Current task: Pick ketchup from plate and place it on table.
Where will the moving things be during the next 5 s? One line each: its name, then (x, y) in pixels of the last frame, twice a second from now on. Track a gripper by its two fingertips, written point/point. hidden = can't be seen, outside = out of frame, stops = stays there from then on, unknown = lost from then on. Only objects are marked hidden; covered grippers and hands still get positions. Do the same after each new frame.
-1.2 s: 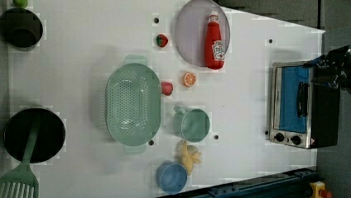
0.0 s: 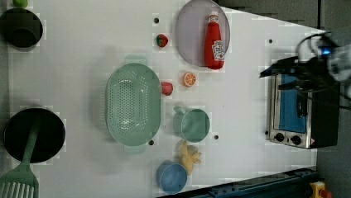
red ketchup bottle: (214, 44) (214, 44) (214, 44) (215, 44) (215, 43) (216, 42) (220, 41) (242, 43) (282, 47) (289, 68) (259, 91)
black robot gripper: (259, 75)/(278, 88) (238, 70)/(256, 77) (221, 64)/(239, 68) (209, 57)/(225, 60) (205, 53)/(219, 57) (203, 50)/(215, 54) (208, 50)/(219, 53) (230, 51)/(241, 54) (269, 54)/(282, 58) (275, 73)/(288, 78) (247, 95)/(258, 100)

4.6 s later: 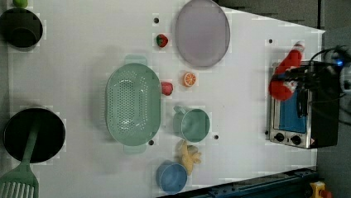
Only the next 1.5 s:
red ketchup bottle: (286, 74) (250, 97) (235, 100) (227, 101)
black robot gripper: (271, 78)/(285, 83) (238, 101)/(248, 105) (225, 102)/(235, 107) (229, 97)/(245, 106)

